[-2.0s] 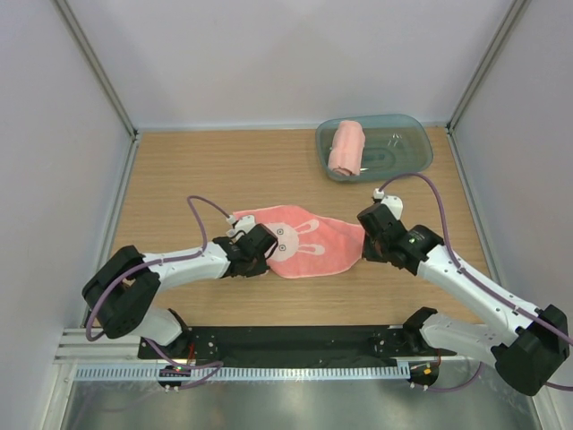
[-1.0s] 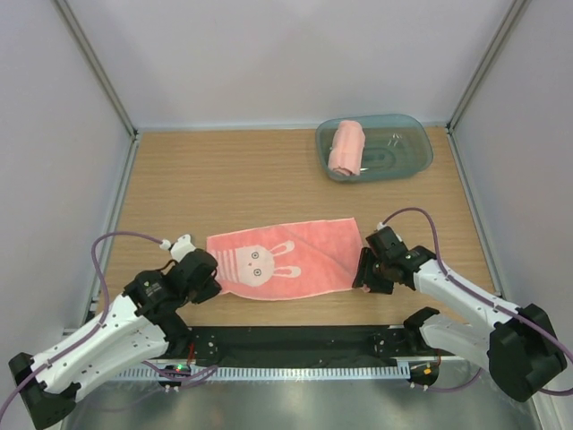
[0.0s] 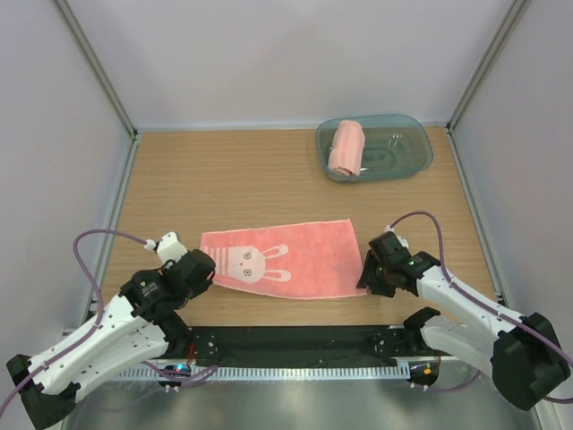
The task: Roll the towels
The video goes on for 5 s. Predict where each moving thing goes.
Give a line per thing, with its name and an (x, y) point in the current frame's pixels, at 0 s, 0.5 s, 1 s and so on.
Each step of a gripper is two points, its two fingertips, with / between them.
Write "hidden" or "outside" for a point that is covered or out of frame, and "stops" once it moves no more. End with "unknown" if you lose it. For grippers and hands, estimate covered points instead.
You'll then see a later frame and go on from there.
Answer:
pink rabbit-print towel: (286, 260) (285, 261) (292, 262) (298, 266) (292, 256) (292, 245) (289, 243) stops
robot's left gripper: (204, 278)/(204, 278) (204, 277)/(204, 277) (213, 283)/(214, 282) (222, 285)/(222, 285) (214, 264)/(214, 264) (211, 245)/(211, 245) (213, 236)/(214, 236) (214, 233)/(214, 233) (201, 226)/(223, 215) (207, 242)/(227, 232) (221, 253)/(233, 247)
robot's right gripper: (358, 286)/(372, 291) (363, 289)/(363, 289) (378, 278)/(378, 278) (380, 284)/(380, 284) (370, 248)/(371, 248) (367, 232)/(367, 232) (368, 225)/(369, 225) (364, 225)/(364, 225) (353, 208)/(378, 222) (338, 216)/(338, 216) (302, 250)/(302, 250)

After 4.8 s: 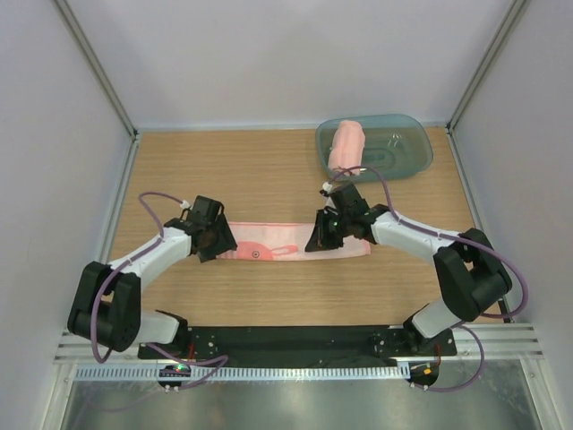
robot's left gripper: (217, 256)/(234, 248) (223, 248)/(229, 245) (217, 252)/(223, 249) stops
robot's right gripper: (308, 248)/(308, 248) (301, 252)/(301, 252) (288, 253)/(288, 253) (272, 257)/(272, 257) (293, 261)/(294, 261) (334, 252)/(334, 252) (366, 250)/(366, 250) (370, 256)/(370, 256) (369, 248)/(369, 248) (367, 247)/(367, 247) (352, 238)/(352, 238)

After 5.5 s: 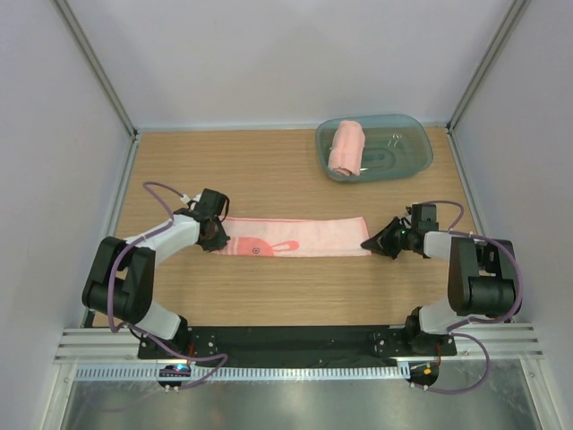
pink rabbit-print towel: (290, 237) (289, 238) (283, 240) (283, 240) (283, 240) (290, 241) (286, 242) (275, 242) (266, 241) (259, 241) (254, 242)
robot's left gripper: (219, 247)/(221, 247) (219, 247)/(221, 246) (207, 247)/(230, 236) (183, 235)/(211, 225) (177, 240)/(207, 230) stops
robot's right gripper: (364, 246)/(364, 246) (376, 248)/(382, 255) (374, 238)/(388, 251) (358, 247)/(371, 259) (356, 248)/(364, 255) (367, 252)/(368, 253) (354, 240)/(355, 241) (291, 222)/(292, 222) (255, 220)/(256, 220) (236, 228)/(237, 228) (220, 243)/(221, 243)

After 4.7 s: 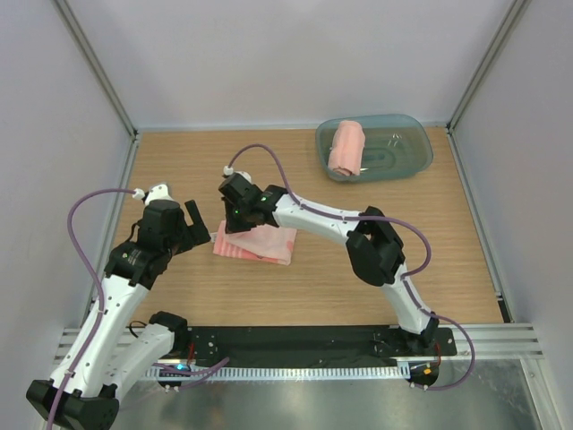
pink rabbit-print towel: (256, 242) (252, 242) (250, 243) (250, 243) (250, 243) (253, 244) (284, 253) (291, 256) stops
robot's left gripper: (175, 240)/(205, 229) (175, 240)/(205, 229) (174, 240)/(205, 229) (174, 240)/(205, 229) (175, 240)/(205, 229) (175, 241)/(206, 230) (203, 244)/(230, 237) (247, 250)/(273, 251) (261, 244)/(287, 247) (270, 256)/(293, 263) (240, 245)/(262, 248)
robot's right gripper: (227, 232)/(228, 232) (210, 252)/(224, 248) (216, 226)/(236, 224) (272, 239)/(291, 240) (281, 251)/(297, 252) (286, 256)/(288, 257) (317, 265)/(332, 264) (329, 251)/(335, 251) (320, 267)/(320, 267) (321, 273)/(321, 273) (320, 274)/(320, 274)

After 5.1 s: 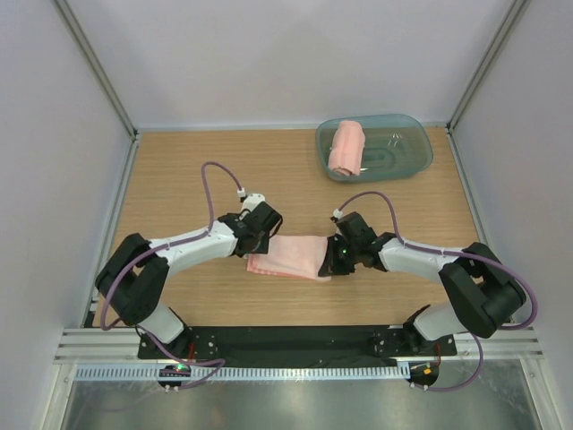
robot's left gripper: (235, 243)/(257, 245) (248, 246)/(268, 247) (258, 260)/(272, 260) (256, 260)/(269, 260) (256, 259)/(269, 259) (252, 256)/(265, 255) (246, 231)/(266, 231) (302, 256)/(320, 265) (326, 272)/(343, 283) (320, 276)/(334, 284) (313, 277)/(317, 279)
robot's right gripper: (320, 274)/(320, 274) (307, 254)/(307, 254) (315, 249)/(315, 249) (322, 252)/(322, 252) (323, 254)/(323, 254) (325, 277)/(325, 277) (323, 248)/(336, 252) (358, 227)/(377, 234) (369, 230)/(389, 238) (368, 231)/(388, 239) (349, 239)/(369, 248)

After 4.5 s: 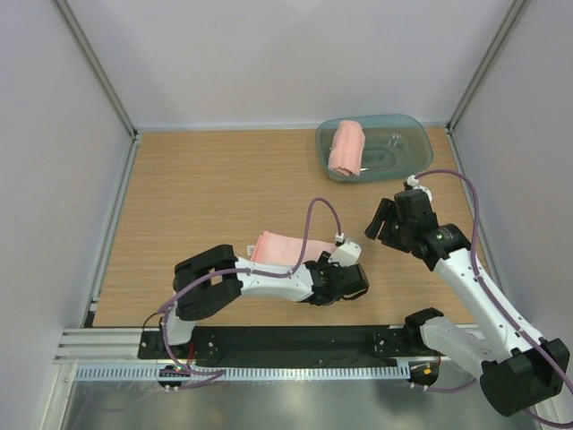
pink rabbit-print towel: (294, 258) (290, 257) (286, 256) (284, 257) (284, 257) (285, 260) (284, 261) (283, 261) (279, 258) (275, 259) (271, 257)
robot's left gripper: (320, 276)/(334, 283) (311, 278)/(316, 280) (307, 282)/(310, 283) (306, 283)/(309, 284) (297, 280)/(317, 287) (309, 281)/(329, 293) (307, 288)/(312, 291) (303, 288)/(305, 289) (300, 282)/(301, 283) (294, 279)/(295, 278) (287, 278)/(289, 277)
robot's right gripper: (367, 231)/(388, 239) (347, 241)/(365, 250) (322, 255)/(337, 265) (317, 254)/(326, 261) (321, 258)/(323, 259) (321, 254)/(322, 255) (321, 257)/(322, 258) (322, 246)/(330, 250) (328, 229)/(334, 231) (305, 250)/(306, 251) (292, 256)/(293, 256)

